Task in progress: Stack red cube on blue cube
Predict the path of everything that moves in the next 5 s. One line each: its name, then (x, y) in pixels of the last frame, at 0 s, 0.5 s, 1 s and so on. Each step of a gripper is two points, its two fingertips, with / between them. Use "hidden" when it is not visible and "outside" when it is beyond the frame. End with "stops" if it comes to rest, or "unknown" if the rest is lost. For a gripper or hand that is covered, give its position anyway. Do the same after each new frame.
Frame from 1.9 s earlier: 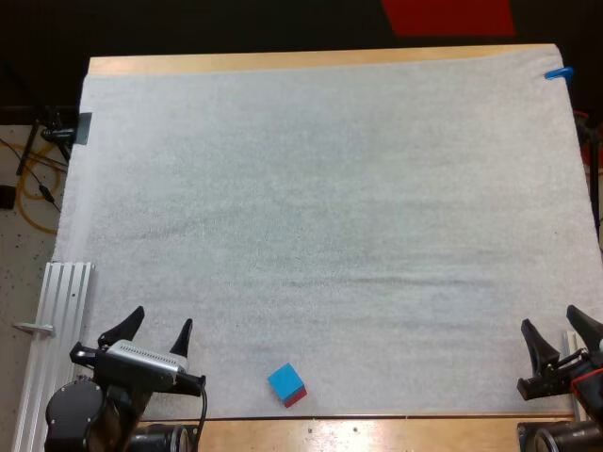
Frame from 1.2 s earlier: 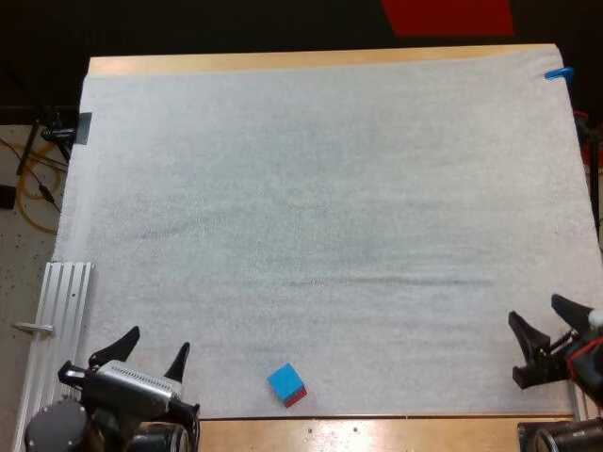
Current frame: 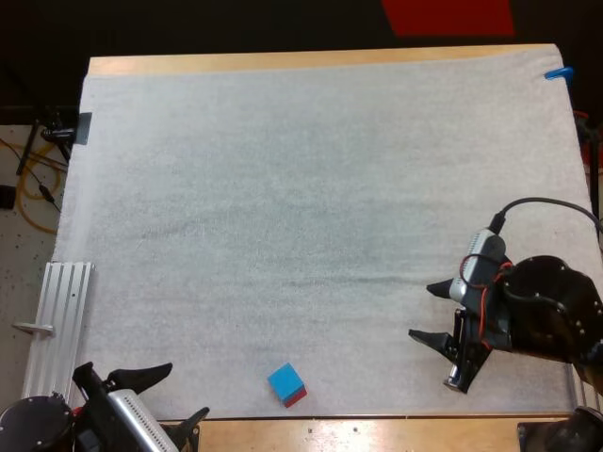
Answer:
robot's right gripper: (417, 334)/(425, 287) (402, 330)/(408, 282) (363, 355)/(352, 308) (317, 374)/(294, 339) (304, 377)/(277, 349) (296, 387)/(268, 359) (300, 390)/(272, 363) (289, 378)/(270, 355) (289, 317)/(279, 288) (311, 302)/(306, 274) (309, 304)/(304, 264)

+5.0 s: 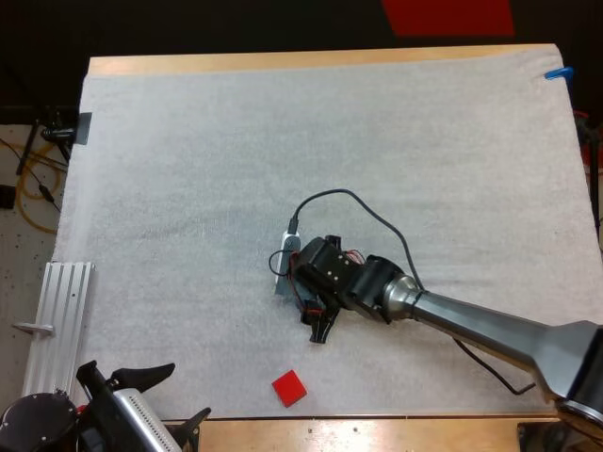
robot's right gripper: (309, 304)/(304, 264) (299, 312)/(289, 267) (295, 372)/(269, 338) (303, 388)/(275, 358) (301, 391)/(273, 362) (299, 399)/(273, 369) (297, 391)/(279, 369) (302, 331)/(294, 304) (311, 279)/(307, 250) (309, 294)/(302, 267) (305, 294)/(299, 267)

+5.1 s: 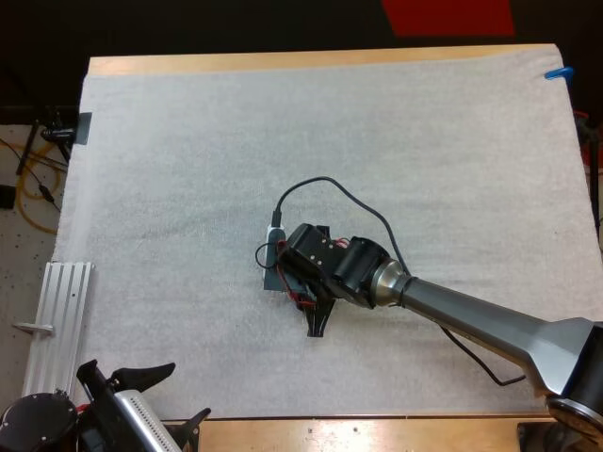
robot's left gripper: (168, 374)/(203, 411) (168, 374)/(203, 411) (168, 374)/(203, 411) (168, 374)/(203, 411) (169, 370)/(204, 407) (185, 262)/(226, 292) (158, 154)/(206, 168) (101, 155)/(152, 162) (104, 201)/(160, 216) (86, 317)/(142, 328) (95, 330)/(146, 331)
robot's right gripper: (305, 294)/(299, 267) (309, 297)/(303, 270) (309, 297)/(303, 270) (313, 299)/(305, 263) (303, 285)/(303, 244) (352, 209)/(371, 172) (451, 141)/(486, 110) (571, 119)/outside (592, 183)/outside (577, 283)/outside (564, 317)/outside

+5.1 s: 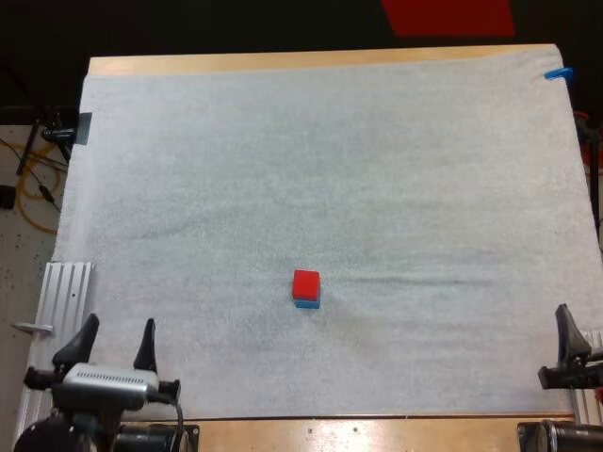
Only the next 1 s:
robot's left gripper: (99, 323)/(149, 324) (122, 318)/(168, 318) (122, 317)/(168, 317)
robot's right gripper: (560, 316)/outside (548, 317)/(598, 303) (545, 322)/(595, 309)

